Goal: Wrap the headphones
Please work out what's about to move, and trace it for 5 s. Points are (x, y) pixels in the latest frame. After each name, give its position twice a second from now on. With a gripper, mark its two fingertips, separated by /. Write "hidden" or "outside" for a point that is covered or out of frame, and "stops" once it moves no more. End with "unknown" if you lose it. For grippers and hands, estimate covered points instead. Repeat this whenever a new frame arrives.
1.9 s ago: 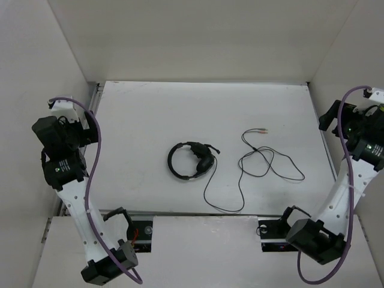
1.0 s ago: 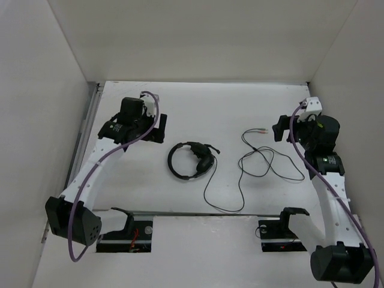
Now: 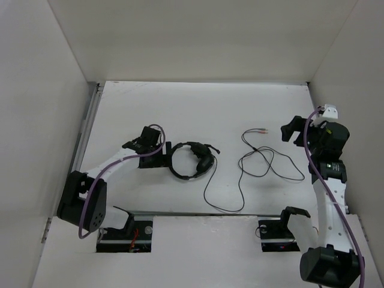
black wired headphones: (193, 160) (193, 160) (196, 159) (199, 151) (197, 124) (196, 69) (194, 63) (185, 40) (160, 21) (134, 10) (124, 8)
robot's left gripper: (153, 166)/(170, 165) (161, 161)/(171, 161) (171, 157)/(173, 158) (175, 154)/(177, 154) (172, 120)/(174, 120) (165, 64)/(166, 64) (162, 59)/(164, 59) (152, 35)/(154, 35) (125, 24)/(127, 24) (101, 18)/(103, 17) (93, 19)/(95, 18)
robot's right gripper: (282, 126)/(303, 129) (286, 125)/(306, 128) (288, 122)/(309, 126) (286, 114)/(309, 113) (281, 115)/(304, 111) (236, 115)/(253, 105) (204, 87)/(221, 76) (191, 84)/(207, 74) (182, 98)/(195, 88) (180, 120)/(189, 111) (187, 123)/(187, 123)

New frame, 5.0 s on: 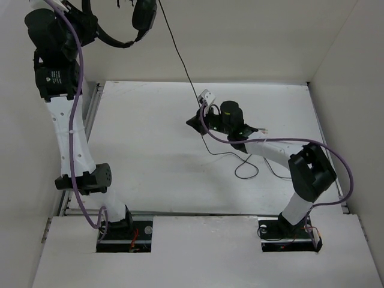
black wired headphones: (123, 7) (151, 43) (177, 65) (203, 87) (218, 100) (226, 106) (230, 101) (235, 91) (240, 82) (240, 63) (236, 49)
robot's left gripper: (92, 18)/(94, 17) (121, 49)/(123, 48) (164, 67)/(166, 67) (184, 86)/(185, 87) (194, 85)/(196, 86) (204, 90)/(206, 92) (206, 83)/(208, 84) (209, 73)/(211, 75) (215, 66)/(217, 67) (209, 46)/(211, 47) (207, 38)/(209, 38)
robot's right gripper: (186, 122)/(186, 122) (210, 104)/(210, 104) (212, 62)/(212, 62) (254, 37)/(254, 37) (227, 42)/(227, 42) (241, 40)/(241, 40) (245, 46)/(245, 46) (243, 58)/(243, 58) (232, 72)/(232, 72) (225, 76)/(225, 76) (213, 87)/(213, 87)

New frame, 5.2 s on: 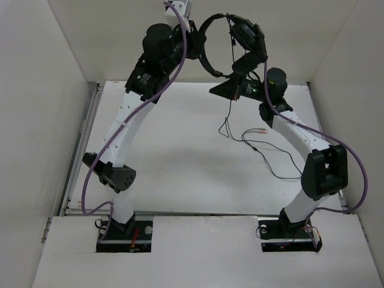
black wired headphones: (235, 46) (221, 32) (208, 19) (195, 11) (186, 13) (197, 64) (206, 90) (216, 102) (217, 102) (219, 96) (223, 73)
robot's left gripper: (202, 35)/(204, 36) (189, 32)/(191, 32) (173, 17)/(175, 17) (158, 11)/(160, 10) (148, 12)/(150, 12) (164, 59)/(166, 59) (185, 77)/(187, 77) (196, 87)/(198, 88) (194, 87)/(196, 88) (199, 79)/(200, 80) (199, 52)/(201, 53)
robot's right gripper: (210, 91)/(210, 91) (203, 99)/(204, 99) (198, 106)/(199, 106) (193, 112)/(194, 111) (185, 114)/(185, 114) (205, 93)/(205, 93) (236, 55)/(236, 55) (238, 53)/(238, 53) (245, 56)/(246, 55) (235, 64)/(235, 64) (215, 92)/(216, 91)

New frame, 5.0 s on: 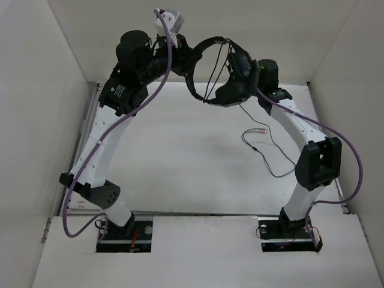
black wired headphones: (223, 72) (209, 35) (187, 11) (171, 5) (160, 17) (161, 39) (181, 62) (204, 82) (228, 103) (230, 102) (235, 96)
robot's left gripper: (199, 52)/(201, 53) (177, 19)/(179, 20) (141, 2)/(143, 2) (126, 4)/(129, 3) (118, 17)/(120, 17) (126, 33)/(128, 33) (159, 64)/(161, 64) (189, 83)/(191, 84) (205, 81)/(207, 82) (206, 80)/(208, 82) (210, 77)/(212, 78)
robot's right gripper: (215, 92)/(216, 92) (191, 120)/(191, 120) (189, 132)/(189, 132) (177, 149)/(177, 149) (184, 129)/(184, 129) (207, 92)/(207, 92) (236, 63)/(236, 63) (255, 47)/(255, 47) (253, 50)/(253, 50) (267, 52)/(267, 52) (262, 58)/(262, 58)

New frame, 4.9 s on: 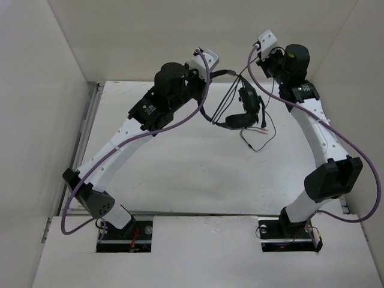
black wired headphones: (233, 101) (244, 79) (242, 51) (219, 21) (188, 3) (171, 3) (166, 25) (175, 55) (200, 83) (215, 102) (212, 99)
robot's left gripper: (209, 78)/(211, 79) (217, 53)/(219, 55) (219, 30)/(222, 31) outside outside outside (117, 9)/(120, 8) (145, 48)/(147, 49) (175, 70)/(177, 71) (191, 83)/(192, 84) (185, 82)/(187, 83)
robot's right gripper: (264, 57)/(264, 57) (247, 69)/(248, 69) (206, 100)/(208, 99) (192, 123)/(193, 123) (183, 140)/(183, 139) (182, 132)/(182, 132) (191, 117)/(191, 117) (221, 72)/(221, 72) (234, 55)/(234, 55) (256, 45)/(256, 45) (249, 48)/(249, 48)

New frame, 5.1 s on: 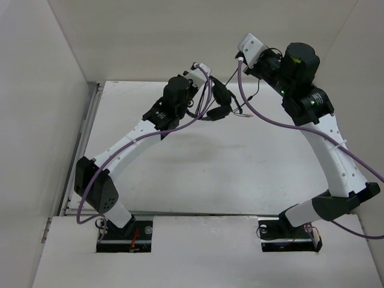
black wired headphones: (212, 99) (211, 99) (216, 100) (223, 110) (231, 110) (240, 98) (253, 76) (253, 56) (253, 45) (232, 23) (211, 20)
robot's left gripper: (184, 82)/(186, 83) (183, 83)/(184, 84) (188, 83)/(190, 85) (199, 88)/(201, 90) (211, 89)/(212, 90) (218, 70)/(219, 72) (229, 44)/(231, 46) (220, 22)/(223, 24) (218, 17)/(221, 18) (197, 2)/(200, 3) (170, 5)/(173, 6)
robot's right gripper: (249, 49)/(249, 49) (245, 58)/(245, 58) (259, 47)/(259, 47) (256, 43)/(256, 43) (251, 49)/(251, 49) (250, 52)/(250, 52) (231, 76)/(233, 76) (217, 87)/(218, 88) (212, 89)/(213, 90) (207, 95)/(207, 95) (188, 114)/(188, 114)

